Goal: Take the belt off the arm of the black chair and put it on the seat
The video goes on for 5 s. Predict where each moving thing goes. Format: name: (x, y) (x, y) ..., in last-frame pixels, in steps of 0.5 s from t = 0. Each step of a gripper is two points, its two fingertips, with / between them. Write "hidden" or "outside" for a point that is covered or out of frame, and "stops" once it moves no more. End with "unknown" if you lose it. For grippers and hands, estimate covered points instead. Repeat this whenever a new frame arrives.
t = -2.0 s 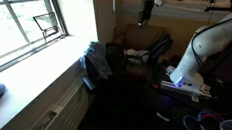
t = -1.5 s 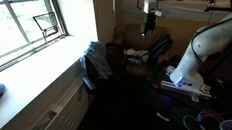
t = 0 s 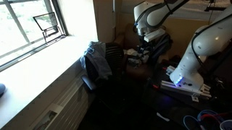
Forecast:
gripper: (151, 52)/(143, 56) (153, 48)/(144, 50) (152, 48)/(142, 49) (155, 47)/(146, 45) (151, 46)/(143, 45) (144, 52)/(136, 51) (140, 52)/(133, 49) (136, 53)/(130, 50) (136, 54)/(130, 52) (135, 58)/(128, 57) (131, 58)/(125, 55)

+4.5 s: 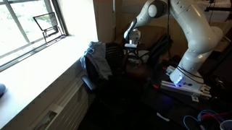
brown leather belt: (126, 63) (126, 63) (126, 63) (126, 63) (130, 62) (132, 60) (130, 55) (128, 52) (119, 40) (102, 35) (105, 45)
gripper: (135, 58)/(129, 57) (131, 58)/(125, 55) (130, 58)/(124, 56) (129, 59)/(124, 57) (128, 57)/(126, 56) (129, 47)/(128, 47) (123, 37)/(123, 37) (122, 38)/(122, 38) (114, 15)/(113, 15) (93, 10)/(93, 10) (97, 26)/(97, 26)

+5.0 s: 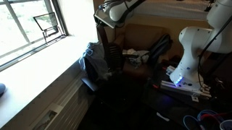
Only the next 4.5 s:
brown leather belt: (105, 45) (116, 52) (112, 48) (112, 48) (115, 55) (118, 60) (122, 73) (125, 81) (121, 84) (120, 84)
gripper: (97, 26)/(97, 26) (112, 37)/(112, 37) (105, 36)/(105, 36) (104, 37)/(104, 37) (110, 49)/(110, 49) (113, 53)/(113, 53) (120, 70)/(119, 70) (121, 72)/(121, 72) (117, 72)/(117, 72) (118, 64)/(118, 65)

